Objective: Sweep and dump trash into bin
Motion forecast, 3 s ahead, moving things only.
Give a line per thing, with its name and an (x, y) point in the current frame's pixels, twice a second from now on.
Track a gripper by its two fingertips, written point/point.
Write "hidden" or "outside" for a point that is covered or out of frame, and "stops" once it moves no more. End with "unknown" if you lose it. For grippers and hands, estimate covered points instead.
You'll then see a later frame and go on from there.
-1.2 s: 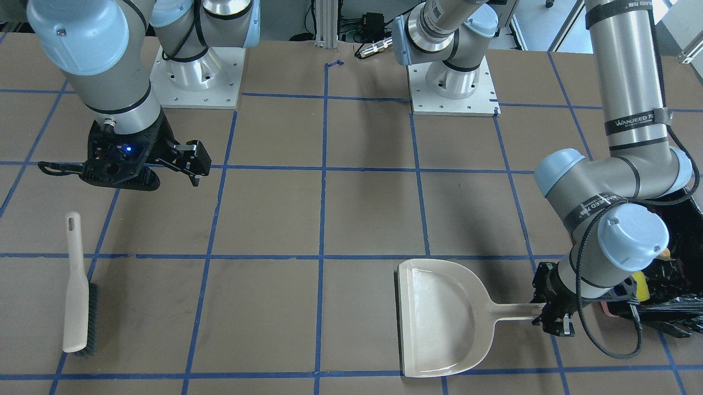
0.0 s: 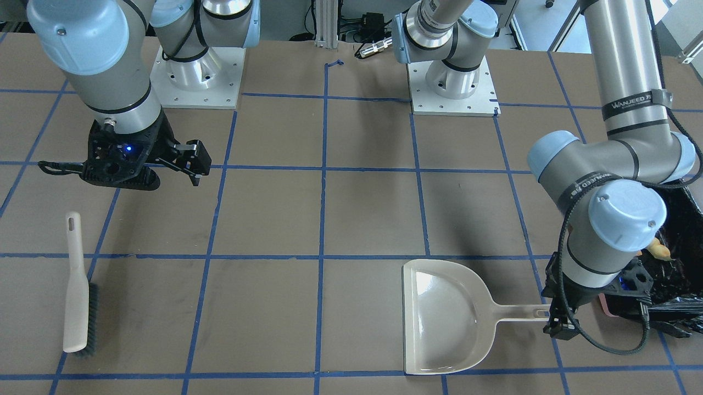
robot's left gripper: (548, 299)/(548, 333) (577, 279)/(547, 310) (595, 230)/(544, 245) (569, 182)/(514, 189) (531, 177)/(479, 179) (521, 189)/(470, 189) (511, 191)/(459, 187)

